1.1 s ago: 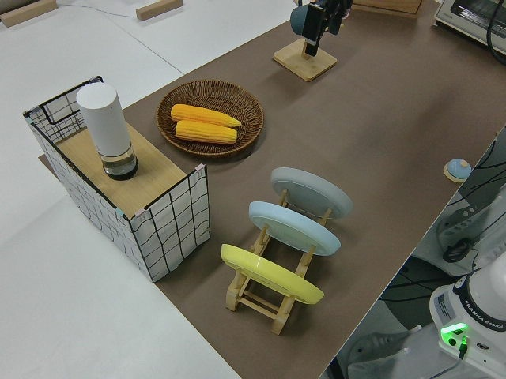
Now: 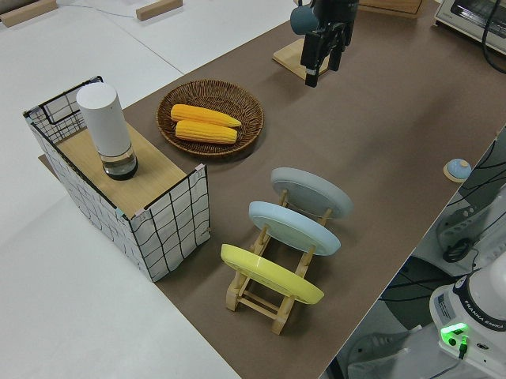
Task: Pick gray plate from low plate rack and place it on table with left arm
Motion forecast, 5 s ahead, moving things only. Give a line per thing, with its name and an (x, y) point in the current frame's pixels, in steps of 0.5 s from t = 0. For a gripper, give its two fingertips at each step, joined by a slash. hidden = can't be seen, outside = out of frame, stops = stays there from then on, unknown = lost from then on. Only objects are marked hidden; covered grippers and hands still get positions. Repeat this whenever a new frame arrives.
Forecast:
gray plate: (311, 193) (311, 193) (311, 193) (312, 193) (312, 193) (324, 173) (336, 154) (347, 139) (357, 141) (365, 144) (362, 151)
black robot gripper: (311, 85)/(333, 69) (296, 122)/(321, 109) (282, 159)/(310, 149) (286, 174)/(305, 166) (294, 187)/(300, 179) (306, 167)/(312, 159) (318, 146)/(324, 139) (330, 131)/(335, 125) (340, 139)/(344, 133) (348, 147)/(352, 140) (344, 155)/(355, 139)

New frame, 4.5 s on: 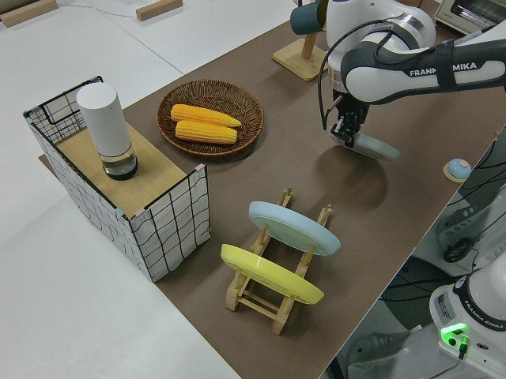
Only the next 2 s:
gray plate: (365, 144) (362, 150) (360, 156) stops
black robot gripper: (349, 146)/(352, 140) (344, 154)/(355, 139) (339, 157)/(357, 134) (329, 125)/(350, 103) (318, 92)/(343, 72)

